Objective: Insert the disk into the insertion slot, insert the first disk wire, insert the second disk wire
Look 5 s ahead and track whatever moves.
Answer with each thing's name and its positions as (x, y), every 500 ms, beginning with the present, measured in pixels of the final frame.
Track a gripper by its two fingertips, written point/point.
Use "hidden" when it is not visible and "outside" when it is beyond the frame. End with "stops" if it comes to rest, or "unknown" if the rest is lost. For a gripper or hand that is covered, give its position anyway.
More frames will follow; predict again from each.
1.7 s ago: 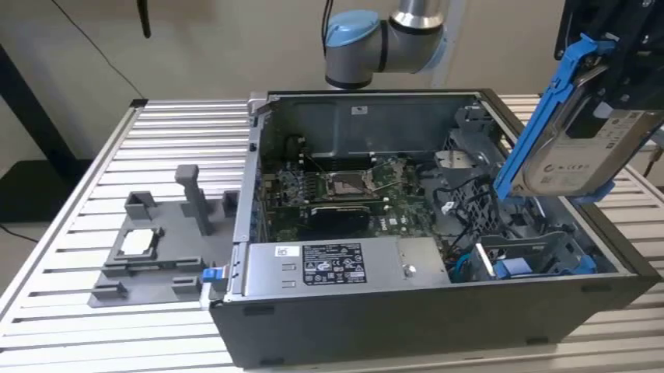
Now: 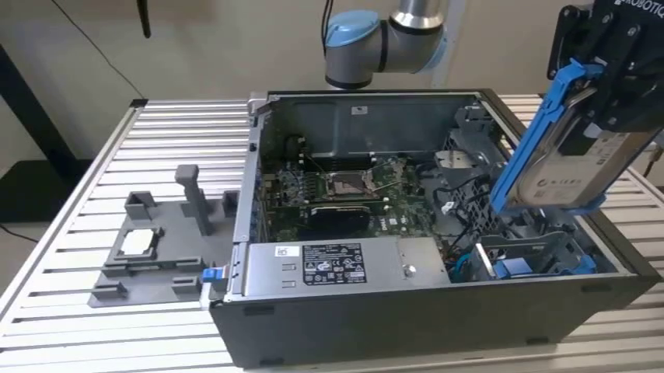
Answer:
hard disk in blue caddy: (586, 145) (584, 154) (582, 162) (579, 170) (575, 180) (572, 188) (569, 197) (565, 204) (561, 210) (558, 216) (544, 235)
gripper: (553, 138)/(568, 154) (552, 147)/(566, 162) (553, 154)/(567, 171) (552, 162)/(566, 179) (551, 171)/(565, 188) (547, 179)/(561, 196) (544, 186)/(557, 202) (541, 192)/(554, 209) (538, 197)/(551, 214) (533, 203)/(546, 219) (529, 208)/(541, 225)

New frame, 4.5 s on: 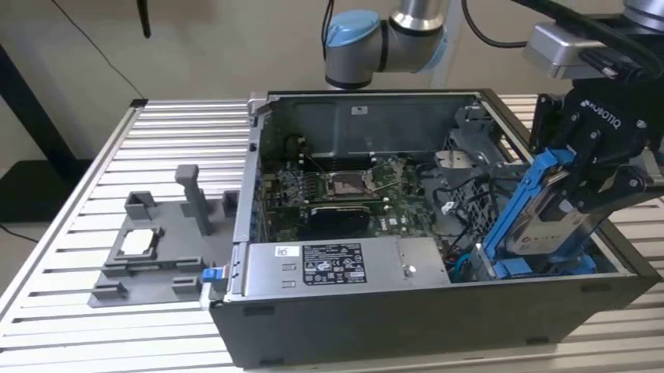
hard disk in blue caddy: (558, 216) (544, 235) (530, 254) (520, 266) (514, 275) stops
gripper: (533, 203)/(546, 219) (529, 208)/(541, 225) (527, 209)/(541, 228) (530, 198)/(547, 221) (532, 193)/(549, 215) (538, 187)/(554, 209) (546, 182)/(563, 204) (546, 181)/(563, 202) (542, 180)/(560, 201) (539, 177)/(558, 198) (538, 175)/(557, 196)

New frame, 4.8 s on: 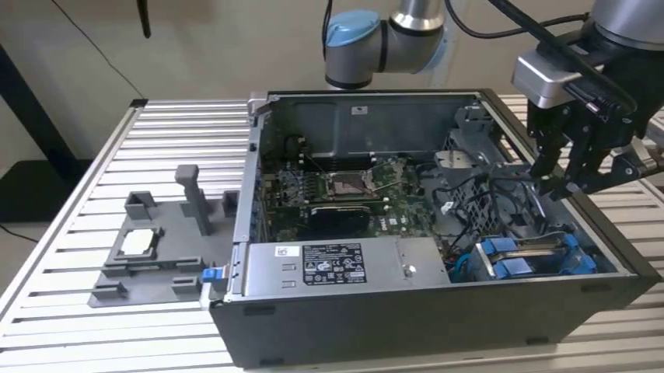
gripper: (538, 176)/(557, 196) (538, 176)/(556, 195) (544, 184)/(550, 191) (544, 190)/(549, 196) (545, 194)/(550, 200) (548, 196)/(554, 202) (551, 197)/(557, 203) (549, 198)/(555, 204) (554, 205)/(559, 211) (553, 214)/(559, 220) (551, 218)/(556, 225)

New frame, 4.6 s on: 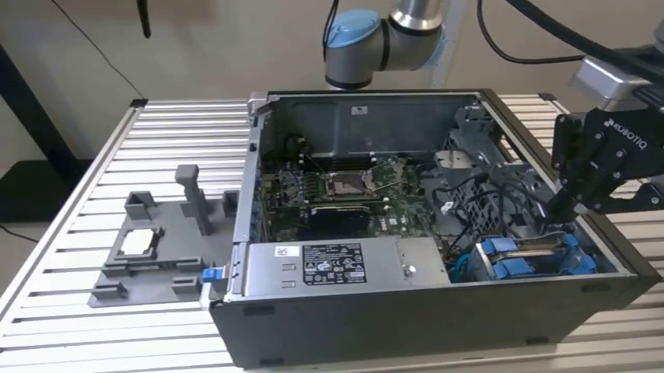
gripper: (553, 215)/(558, 222) (550, 219)/(556, 225) (548, 220)/(553, 226) (546, 223)/(551, 229) (546, 223)/(551, 230) (546, 224)/(551, 231) (545, 227)/(550, 233) stops

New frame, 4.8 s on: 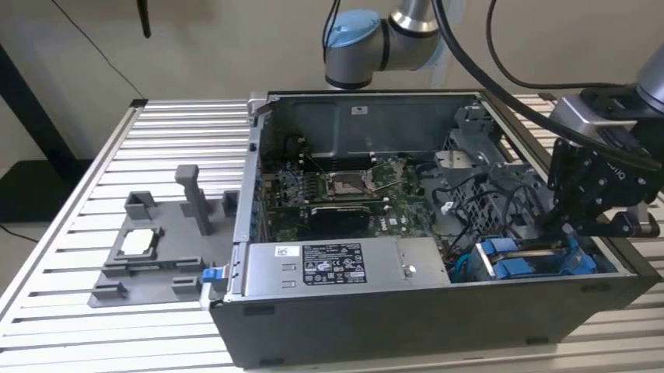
gripper: (547, 230)/(551, 236) (548, 231)/(552, 237) (548, 232)/(552, 239) (547, 233)/(550, 240) (545, 233)/(549, 241) (551, 221)/(558, 233) (555, 214)/(563, 226) (555, 213)/(562, 225) (553, 206)/(561, 218) (562, 193)/(570, 205) (564, 191)/(572, 203)

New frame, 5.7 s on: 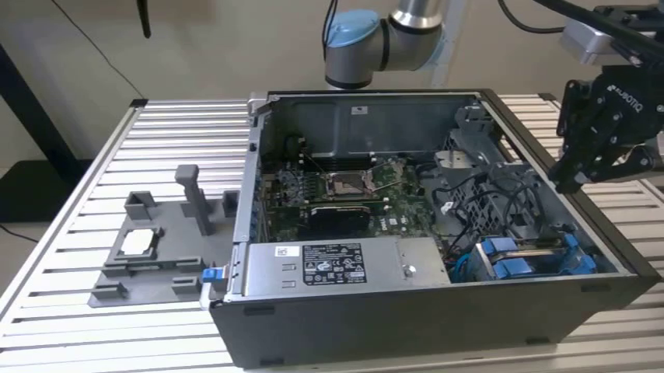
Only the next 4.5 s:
gripper: (556, 181)/(564, 192) (549, 172)/(556, 183) (536, 171)/(543, 182) (518, 171)/(524, 181) (500, 170)/(505, 181) (483, 169)/(487, 180) (480, 169)/(485, 180) (478, 172)/(484, 183) stops

